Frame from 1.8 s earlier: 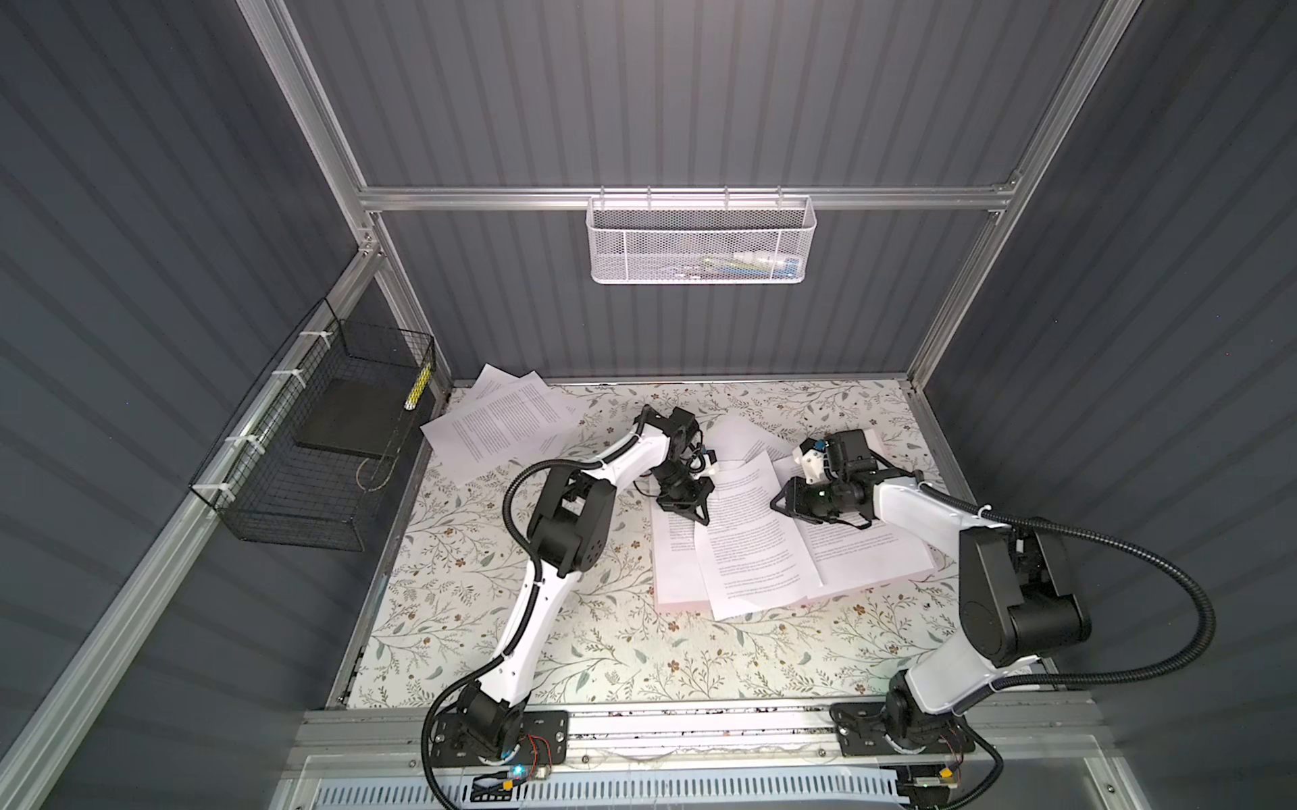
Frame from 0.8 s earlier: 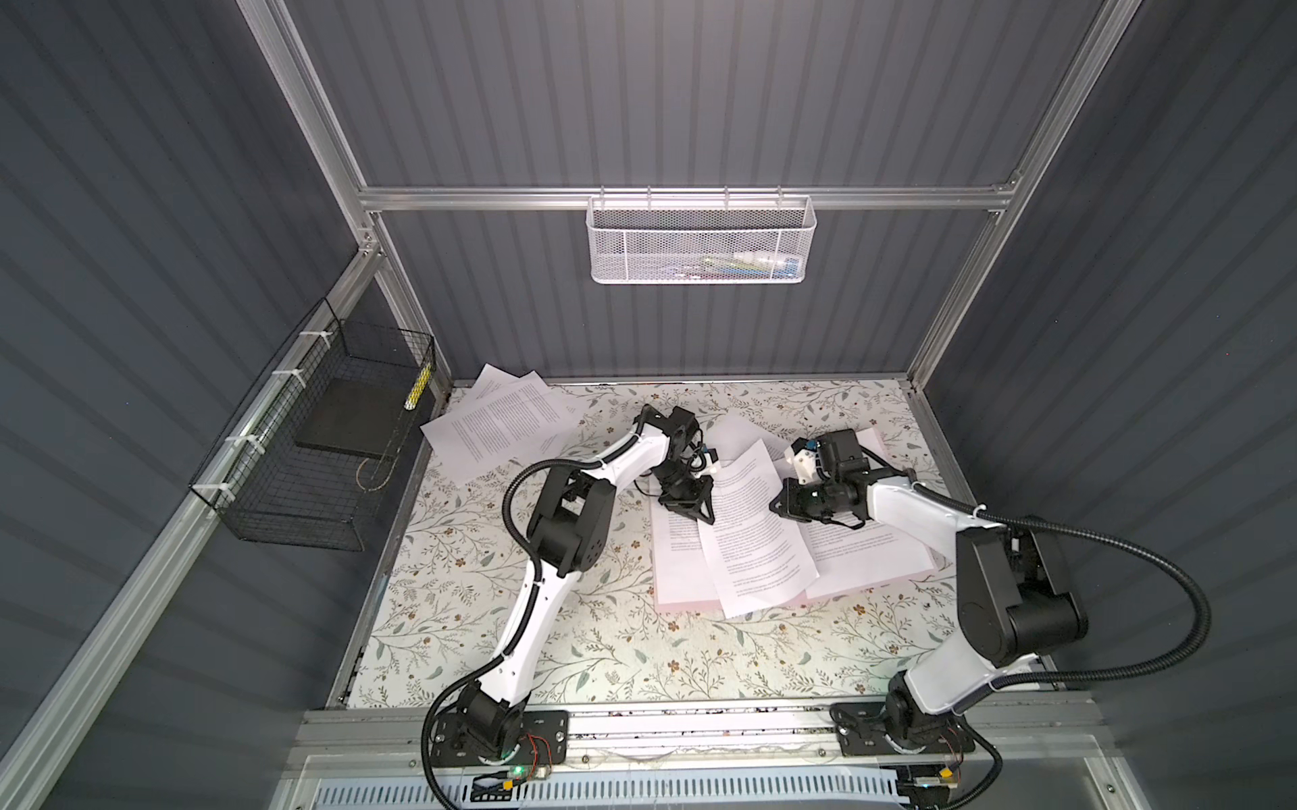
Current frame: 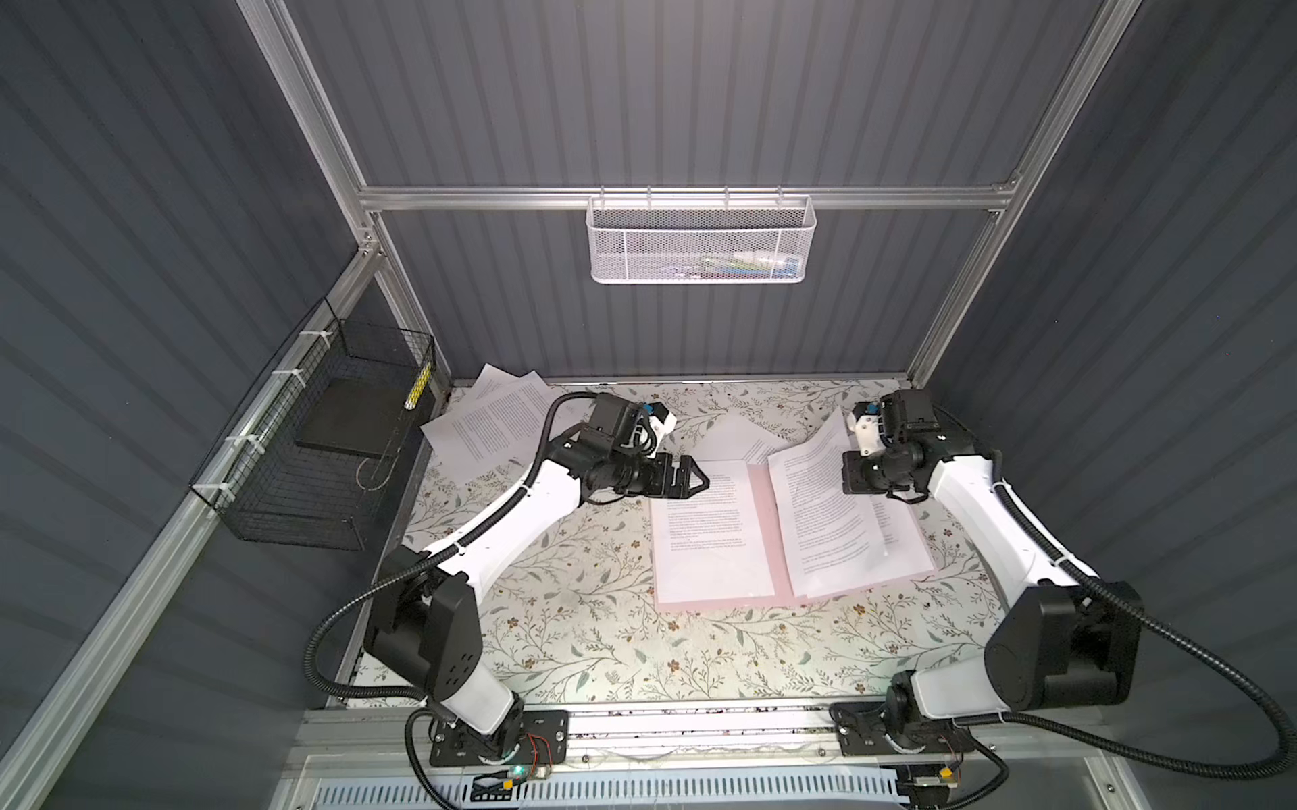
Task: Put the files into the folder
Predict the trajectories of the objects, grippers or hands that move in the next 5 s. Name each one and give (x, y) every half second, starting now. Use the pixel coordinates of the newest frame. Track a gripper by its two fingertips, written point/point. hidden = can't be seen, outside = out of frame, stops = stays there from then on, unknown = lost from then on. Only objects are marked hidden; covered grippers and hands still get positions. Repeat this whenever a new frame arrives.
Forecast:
robot's left gripper: (668, 483)/(708, 484) (672, 486)/(708, 490) (676, 488)/(711, 492) (679, 490)/(713, 493) (680, 490)/(714, 494) (680, 490)/(714, 494) (680, 490)/(714, 494) (680, 491)/(713, 494) (664, 491)/(703, 495) (580, 469)/(625, 458) (534, 440)/(572, 423)
robot's right gripper: (844, 479)/(845, 479) (870, 479)/(871, 479) (866, 478)/(867, 478) (862, 477)/(863, 477) (856, 479)/(857, 479) (855, 481)/(856, 481) (853, 483)/(856, 482) (847, 483)/(876, 482) (877, 443)/(935, 454) (861, 434)/(901, 459) (820, 459)/(851, 480)

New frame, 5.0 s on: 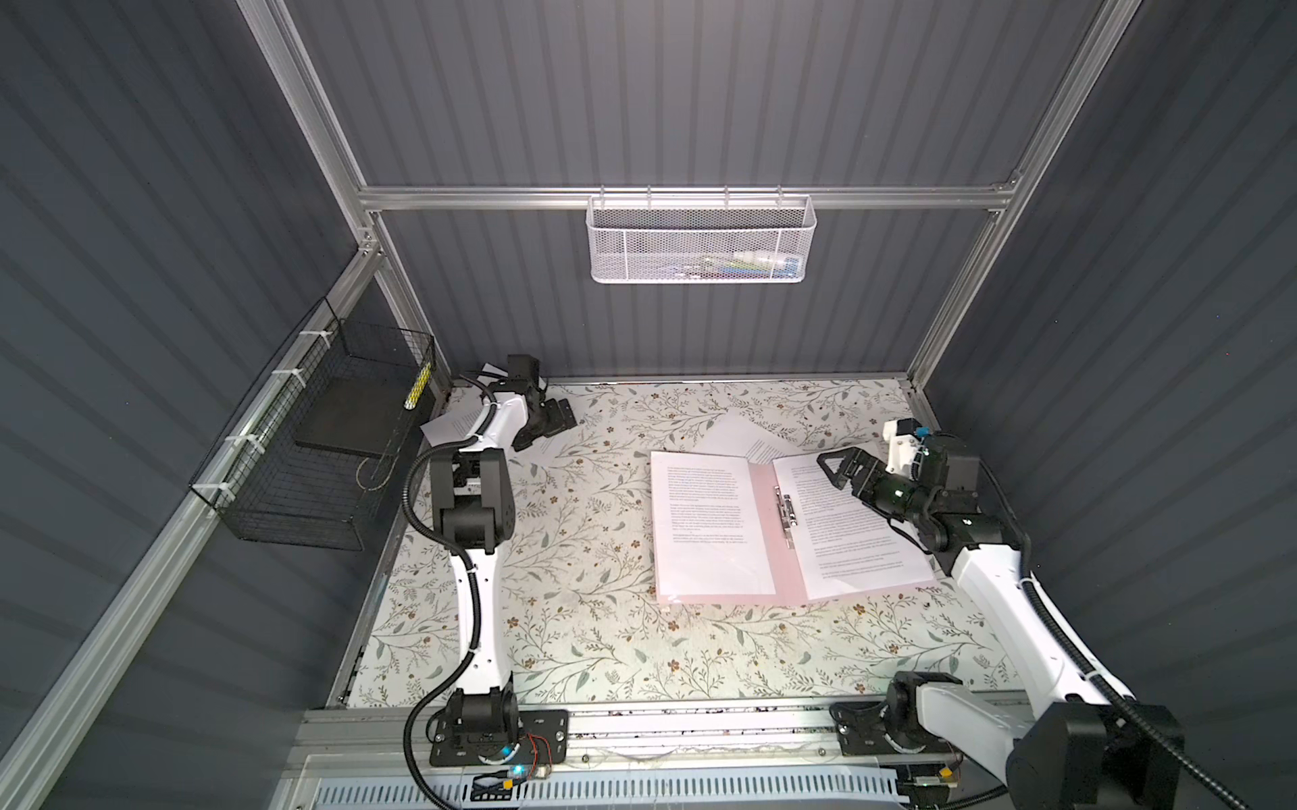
printed paper sheet: (499, 431) (511, 444) (534, 475) (547, 496) (539, 499) (533, 535) (540, 543) (541, 543) (540, 544) (556, 561) (563, 575)
printed paper sheet: (513, 419) (529, 433) (555, 462) (570, 480) stops
robot's left gripper: (534, 440)/(572, 424) (514, 439)/(547, 417) (564, 498)/(598, 471) (525, 473)/(561, 444) (507, 527)/(545, 498) (520, 570)/(555, 534) (551, 580)/(591, 548) (533, 533)/(571, 502) (535, 540)/(573, 511) (560, 560)/(599, 534) (560, 577)/(598, 548)
robot's right gripper: (820, 459)/(851, 480) (797, 468)/(826, 484) (758, 478)/(789, 489) (684, 518)/(718, 514) (652, 544)/(680, 537) (641, 535)/(672, 528) (622, 525)/(652, 520) (620, 535)/(656, 529) (620, 531)/(657, 525) (609, 516)/(648, 511) (591, 516)/(634, 514)

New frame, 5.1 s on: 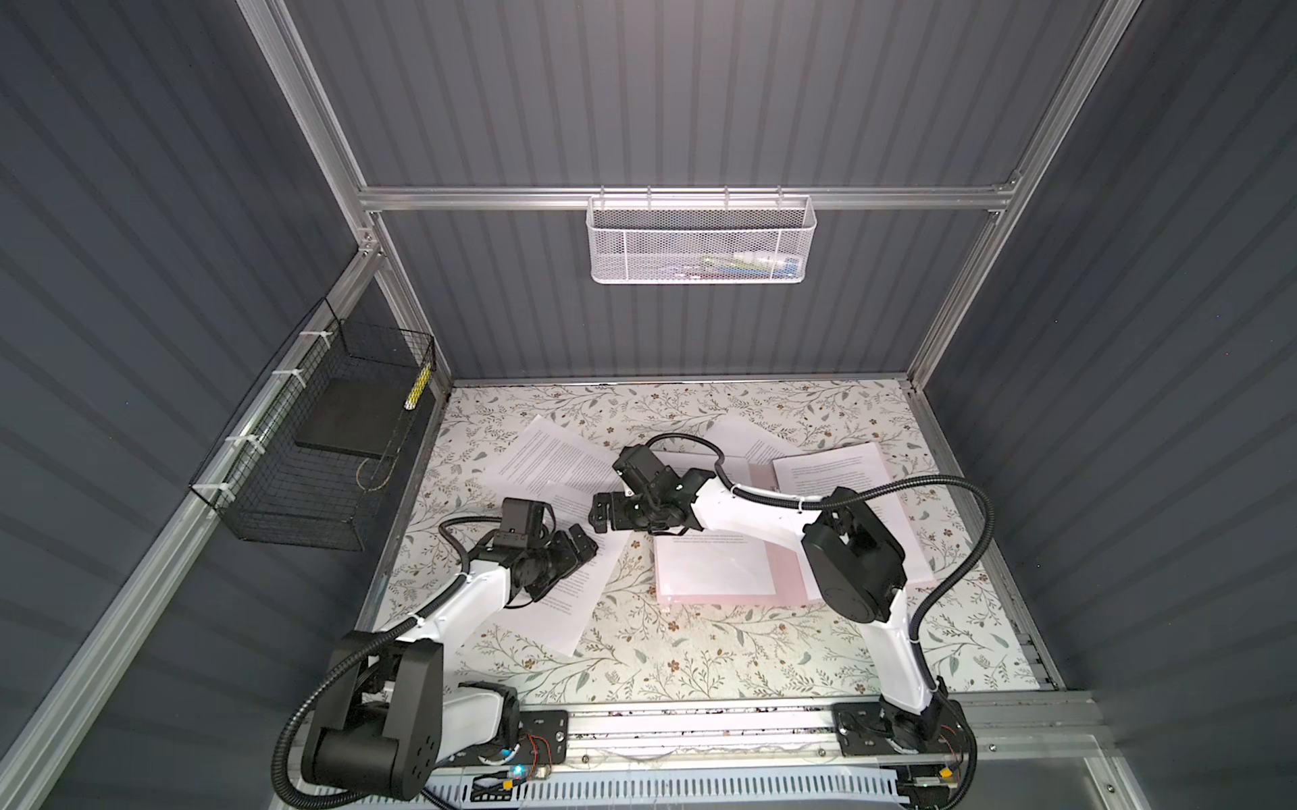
printed paper sheet: (563, 577) (555, 589) (551, 588) (547, 583) (545, 579) (544, 578) (547, 581) (549, 586) (551, 589) (604, 581) (732, 553)
robot's left gripper: (559, 579)/(597, 549) (549, 593)/(585, 558) (550, 593)/(586, 559) (551, 594)/(587, 560) (551, 593)/(587, 559) (551, 593)/(587, 559) (552, 593)/(587, 559) (557, 598)/(591, 562) (560, 600)/(593, 563) (542, 506)/(580, 477) (548, 506)/(590, 487)
robot's right gripper: (589, 519)/(633, 517) (583, 513)/(627, 515) (580, 518)/(624, 525) (562, 527)/(602, 541) (561, 534)/(595, 556) (554, 527)/(581, 549) (557, 526)/(574, 541) (584, 551)/(598, 561) (589, 557)/(590, 558) (598, 525)/(599, 525) (764, 496)/(765, 496)

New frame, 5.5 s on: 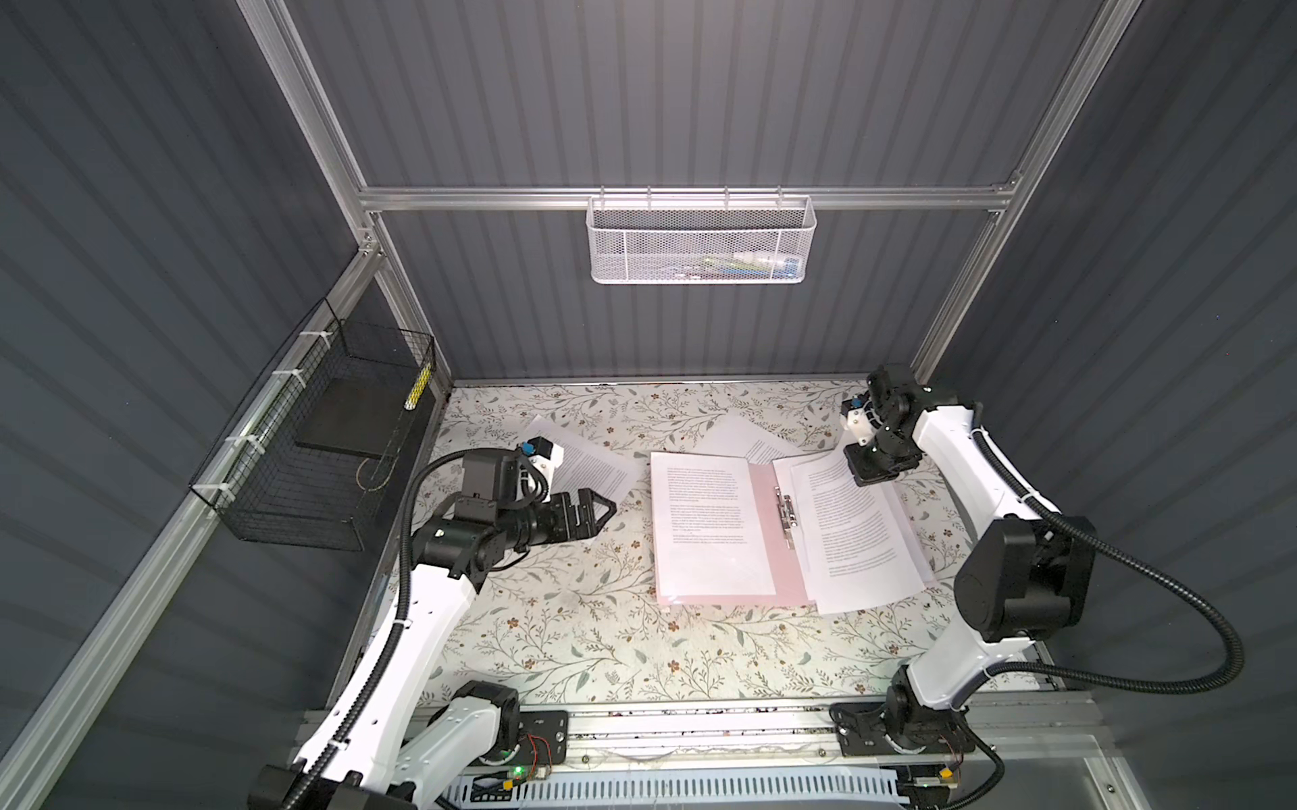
robot's right gripper: (859, 480)/(860, 479) (858, 469)/(859, 468) (847, 468)/(848, 468) (844, 466)/(845, 465) (847, 471)/(848, 471) (849, 473)/(850, 473) (846, 473)/(847, 473) (844, 473)/(845, 473) (828, 479)/(871, 468) (863, 449)/(916, 442) (890, 412)/(945, 432)

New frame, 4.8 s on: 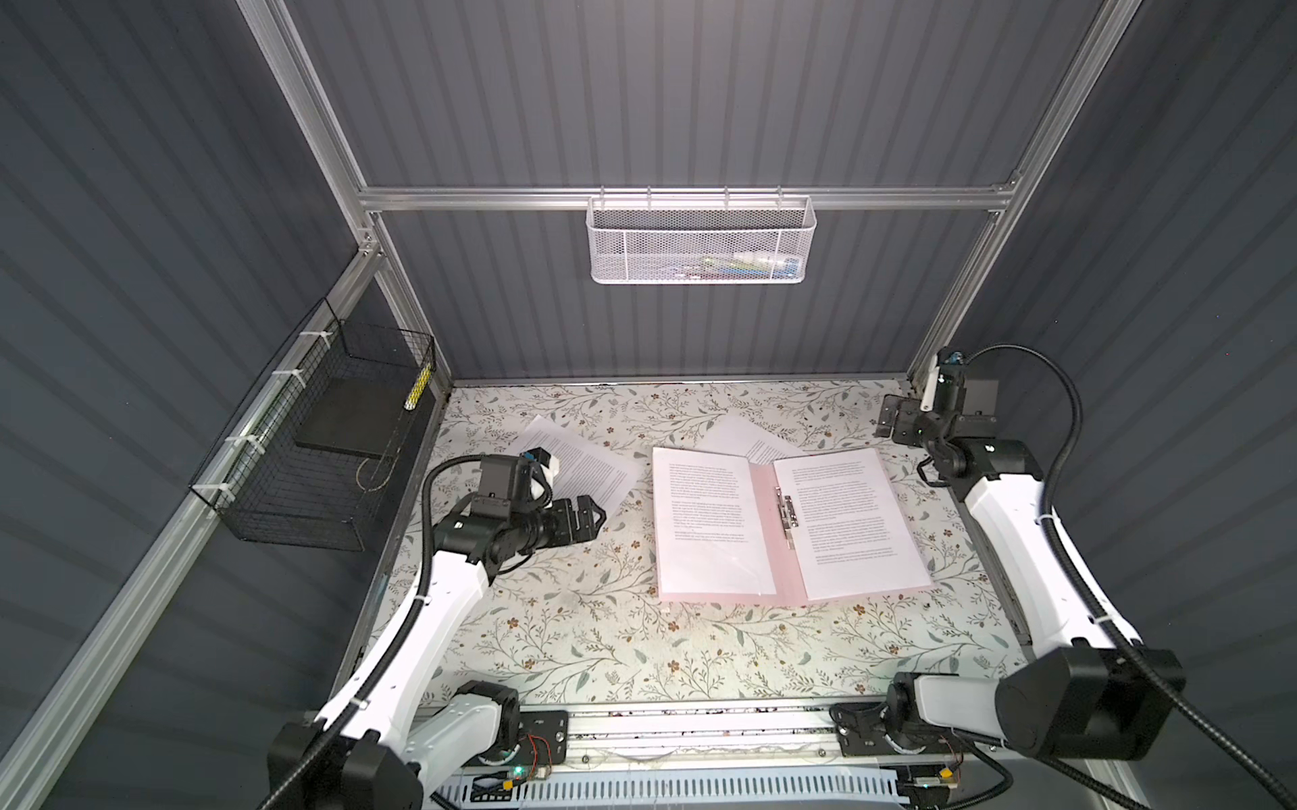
printed paper sheet: (567, 478) (571, 482) (569, 482) (567, 484) (563, 512) (559, 541) (553, 540) (543, 541) (524, 550) stops
robot's left gripper: (558, 525)/(605, 516) (567, 499)/(611, 482) (537, 452)/(575, 433) (521, 457)/(559, 438) (509, 503)/(549, 480) (533, 562)/(574, 532) (526, 550)/(563, 517) (501, 556)/(523, 512) (484, 571)/(503, 525) stops
robot's right gripper: (888, 408)/(949, 417) (852, 420)/(899, 444) (772, 513)/(813, 521) (747, 527)/(786, 530) (740, 533)/(778, 534) (698, 565)/(738, 556) (610, 544)/(655, 530) (577, 531)/(624, 520) (568, 523)/(614, 519) (565, 519)/(611, 520) (535, 527)/(579, 533)

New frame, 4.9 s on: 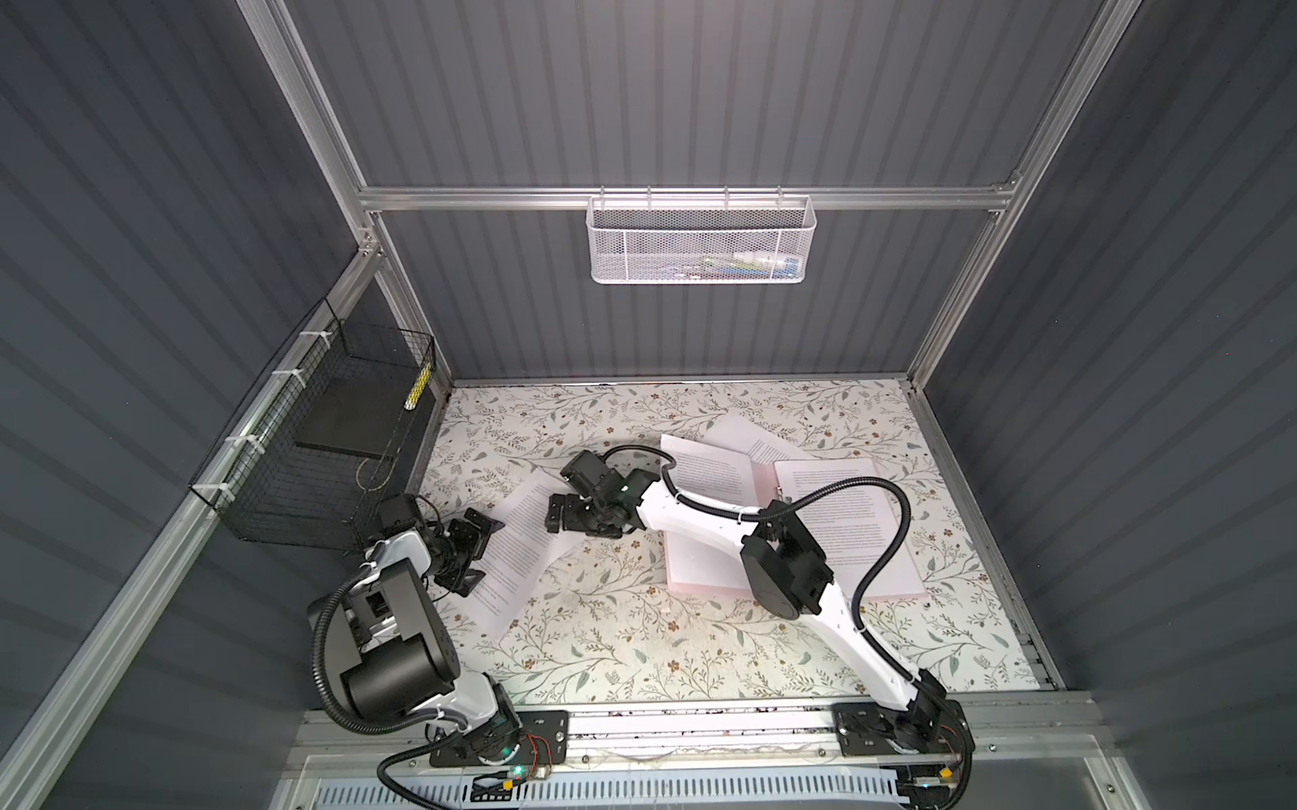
printed paper sheet: (845, 526) (845, 526) (845, 526) (876, 526) (879, 522) (878, 527) (878, 529) (878, 529) (882, 525) (832, 520) (803, 526)
printed paper sheet: (515, 553) (514, 553) (513, 553) (520, 550) (527, 545) (662, 488) (752, 481) (813, 507) (822, 512) (798, 511) (794, 514)
pink folder: (786, 524) (786, 524) (786, 524) (813, 527) (813, 529) (814, 529) (815, 529) (815, 529) (818, 527) (771, 519) (736, 529)
printed paper sheet: (754, 470) (754, 470) (754, 470) (776, 470) (778, 470) (778, 470) (778, 470) (778, 470) (781, 470) (744, 465) (713, 470)
robot's left gripper: (485, 573)/(503, 527) (487, 574)/(504, 528) (488, 574)/(505, 528) (492, 571)/(508, 525) (503, 568)/(517, 521) (528, 514)/(553, 477) (626, 549)/(659, 530) (688, 536)/(702, 530) (701, 528)/(702, 528) (657, 513)/(658, 513) (618, 529)/(619, 529)
robot's right gripper: (544, 525)/(589, 530) (519, 539)/(561, 550) (513, 533)/(547, 550) (545, 541)/(551, 546) (542, 528)/(543, 529) (639, 454)/(640, 454) (811, 492)/(812, 492) (833, 496)/(834, 495) (832, 495)/(833, 494) (806, 490)/(807, 490) (808, 489)/(809, 489)

